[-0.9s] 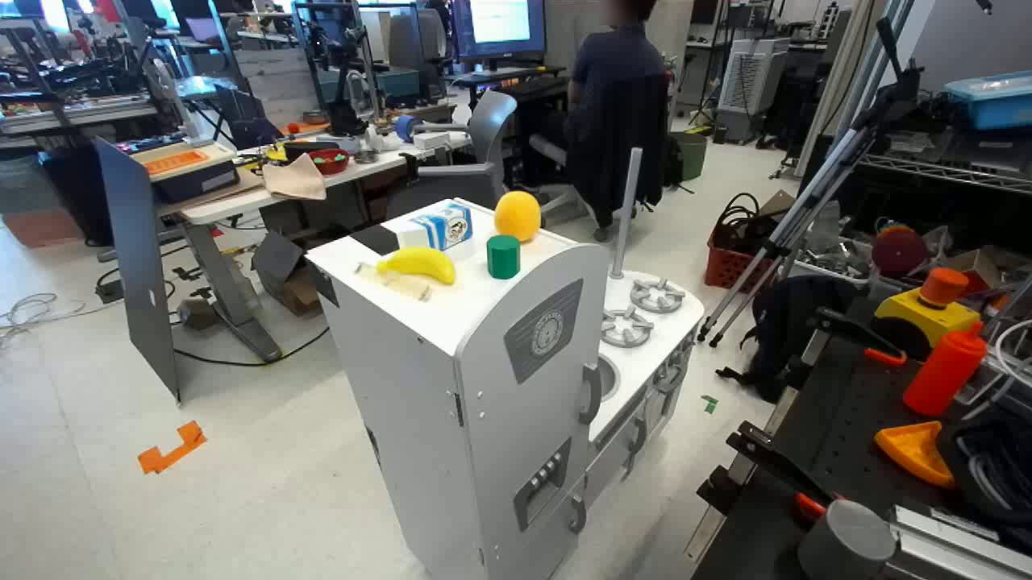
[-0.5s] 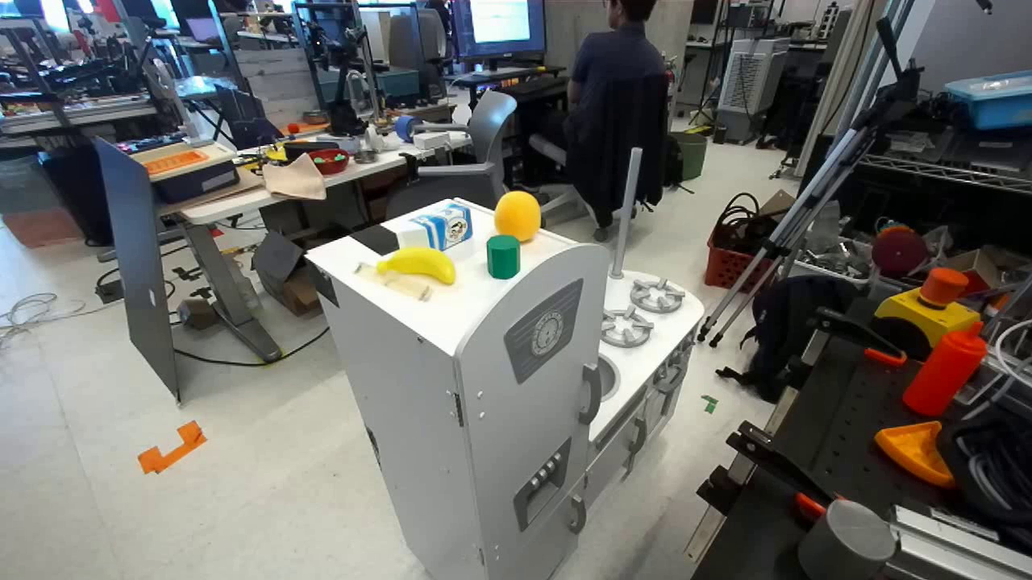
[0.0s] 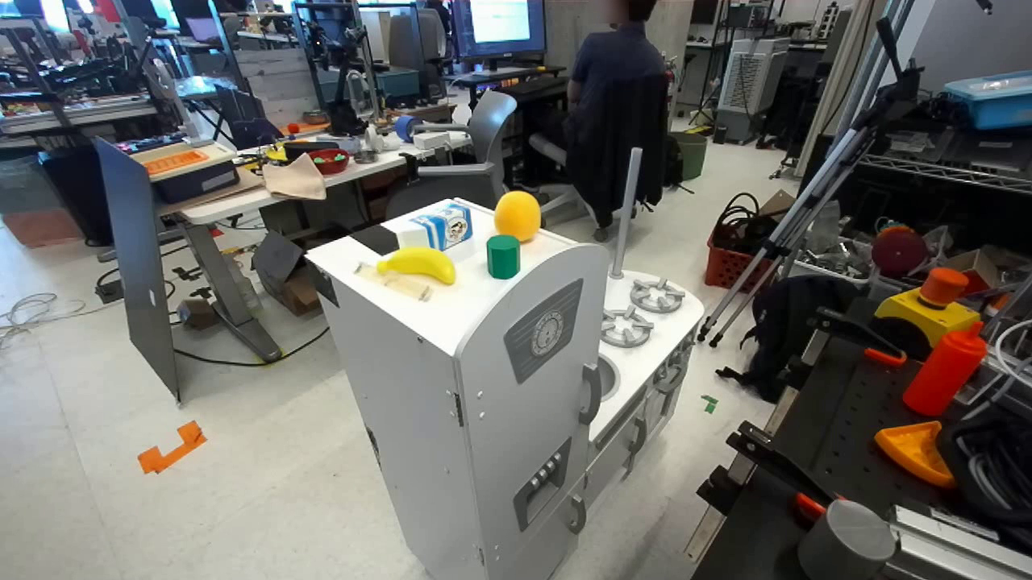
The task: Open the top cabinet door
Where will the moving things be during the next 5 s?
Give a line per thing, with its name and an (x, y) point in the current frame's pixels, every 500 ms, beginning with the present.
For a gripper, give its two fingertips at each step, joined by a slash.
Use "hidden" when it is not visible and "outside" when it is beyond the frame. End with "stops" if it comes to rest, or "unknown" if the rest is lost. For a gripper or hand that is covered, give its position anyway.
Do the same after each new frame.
gray toy fridge door: (534, 404) (534, 404) (534, 404) (534, 404) (534, 404) (534, 404) (534, 404) (546, 412) (574, 445) (585, 500) (586, 490)
gripper: outside outside (844, 68)/(779, 44) (711, 133)/(641, 119) (640, 182)/(572, 174) (621, 217)/(554, 213) (633, 238)/(564, 240) (645, 266)/(576, 274) (750, 287)/(688, 323) (821, 303)/(767, 350) (835, 304)/(783, 352)

